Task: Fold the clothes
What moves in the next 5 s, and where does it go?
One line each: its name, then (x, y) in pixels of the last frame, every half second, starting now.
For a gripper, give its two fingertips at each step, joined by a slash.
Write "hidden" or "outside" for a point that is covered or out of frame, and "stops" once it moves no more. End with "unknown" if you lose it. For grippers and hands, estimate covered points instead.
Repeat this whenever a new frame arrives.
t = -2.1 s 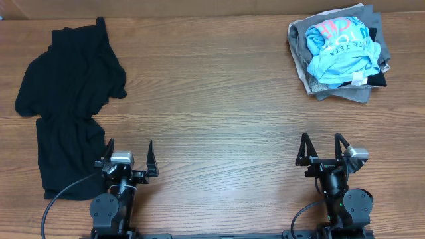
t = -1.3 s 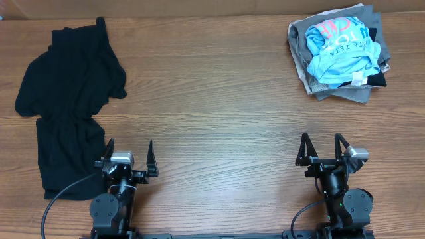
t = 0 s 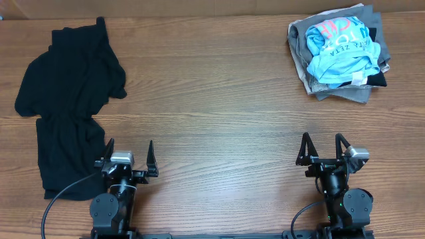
black t-shirt: (70, 104) (70, 104) (70, 104) (70, 104) (70, 104) (70, 104) (70, 104) (70, 104) (70, 104) (71, 104) (90, 105)
robot's left gripper: (114, 139)/(150, 141) (114, 139)/(150, 141) (115, 139)/(151, 141) (110, 133)/(148, 136) (115, 100)/(154, 106) (128, 65)/(162, 77) (124, 66)/(151, 74) (120, 85)/(143, 90) (115, 88)/(134, 92) (125, 90)/(125, 90) (164, 52)/(164, 52)
robot's right gripper: (305, 134)/(337, 135) (306, 134)/(337, 135) (309, 131)/(341, 130) (304, 133)/(337, 128) (305, 125)/(341, 118) (284, 87)/(314, 86) (264, 89)/(287, 89) (265, 92)/(284, 92) (266, 92)/(283, 93) (268, 92)/(281, 92) (282, 85)/(293, 87)

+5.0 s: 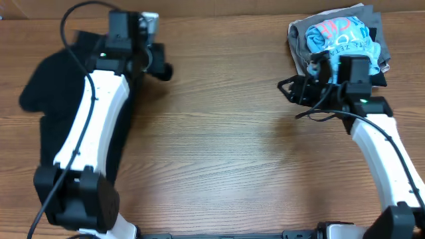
black t-shirt: (85, 105) (142, 107) (157, 113) (171, 118) (180, 119) (187, 119) (188, 120) (193, 120) (208, 116) stops
robot's left gripper: (159, 53)/(159, 53) (234, 94)/(234, 95) (269, 144)/(274, 148) (238, 129)/(265, 145) (167, 72)/(199, 76) (152, 69)/(185, 73) (151, 69)/(185, 72) (151, 67)/(185, 70) (161, 57)/(191, 61) (163, 60)/(186, 60) (175, 65)/(184, 64)
robot's right gripper: (280, 86)/(290, 88) (316, 85)/(327, 91) (324, 84)/(335, 90) (331, 69)/(342, 74) (250, 61)/(267, 61) (232, 75)/(250, 74) (233, 81)/(240, 81) (275, 83)/(275, 83) (298, 89)/(299, 89) stops

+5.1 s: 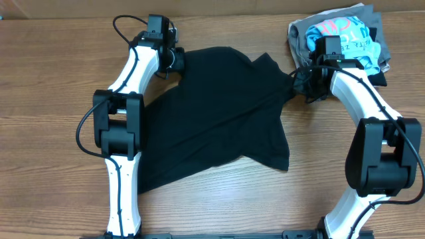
black t-shirt: (211, 116) (209, 106) (205, 102) (203, 104) (203, 104) (203, 104) (203, 104) (203, 104) (201, 103) (196, 99) (192, 94)
robot's left gripper: (178, 63)/(182, 63) (171, 27)/(171, 27) (150, 46)/(178, 46) (115, 46)/(154, 46) (117, 87)/(156, 87) (119, 110)/(158, 109) (96, 128)/(130, 117) (96, 124)/(121, 112) (112, 117)/(113, 117) (87, 63)/(90, 61) (78, 84)/(107, 70)
robot's right gripper: (298, 88)/(299, 89) (296, 87)/(298, 88) (287, 81)/(306, 88) (297, 75)/(321, 84) (313, 103)/(341, 111) (279, 122)/(302, 126) (268, 116)/(292, 120) (265, 114)/(287, 119) (265, 111)/(286, 116) (265, 108)/(286, 113) (259, 102)/(286, 107)

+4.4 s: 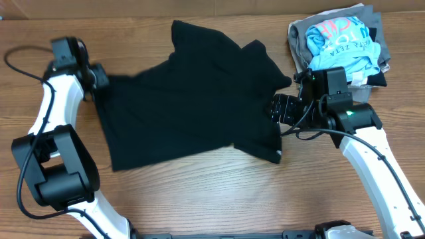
black t-shirt: (197, 100) (193, 95) (190, 92) (190, 92) (190, 92) (190, 92) (189, 91) (189, 89) stops
robot's left gripper: (96, 77)/(96, 77) (74, 77)/(103, 64) (74, 91)/(106, 75) (72, 126)/(108, 108) (94, 147)/(123, 133) (102, 152)/(118, 142) (110, 149)/(110, 149) (91, 112)/(91, 112) (79, 109)/(103, 97) (88, 129)/(110, 119) (91, 124)/(108, 116)
robot's right gripper: (265, 109)/(286, 113) (261, 103)/(288, 108) (260, 106)/(287, 110) (277, 118)/(308, 126) (259, 133)/(286, 140) (255, 136)/(282, 143) (255, 135)/(281, 142) (255, 136)/(282, 143) (256, 136)/(282, 143) (254, 139)/(280, 145) (235, 158)/(260, 159)

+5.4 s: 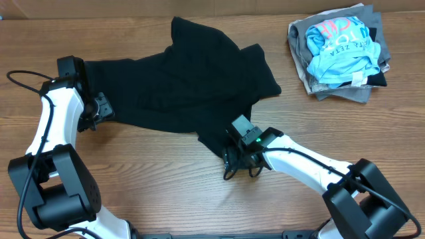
black t-shirt: (190, 87) (191, 90) (191, 100) (189, 100) (189, 100) (194, 92) (194, 93) (194, 94) (194, 94) (193, 92) (193, 96)
robot's left gripper: (91, 124)/(108, 116) (91, 130)/(110, 121) (92, 147)/(114, 137) (109, 158)/(122, 151) (114, 147)/(114, 147) (103, 108)/(103, 108) (91, 114)/(119, 100) (101, 143)/(127, 130) (112, 134)/(119, 130) (113, 136)/(113, 136) (81, 109)/(81, 109)
robot's right gripper: (228, 163)/(248, 159) (250, 164)/(251, 164) (273, 161)/(273, 161) (272, 156)/(273, 156) (272, 154)/(272, 154) (271, 154)/(271, 154) (269, 151)/(269, 151) (269, 151)/(269, 151) (268, 150)/(269, 150) (270, 149)/(270, 149) (283, 140)/(283, 140)

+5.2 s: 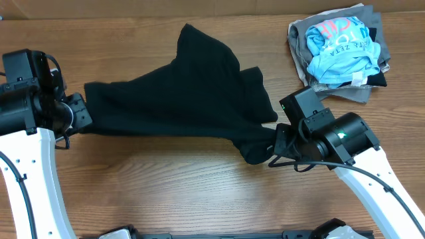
black t-shirt: (193, 99) (190, 105) (186, 109) stops
robot's left gripper: (78, 123)/(78, 123) (92, 144)/(92, 144) (98, 147)/(98, 147) (97, 138)/(97, 138) (90, 135)/(104, 126) (76, 131)/(107, 114) (83, 113)/(114, 97) (88, 111)/(119, 96) (91, 109)/(122, 95) (89, 109)/(120, 95) (86, 109)/(117, 95)
robot's right gripper: (283, 146)/(283, 146) (274, 133)/(274, 133) (259, 101)/(259, 101) (251, 97)/(251, 97) (240, 90)/(257, 89) (249, 94)/(278, 94) (259, 116)/(280, 119) (266, 122)/(285, 129) (266, 124)/(282, 131) (266, 124)/(280, 131) (271, 127)/(272, 127)

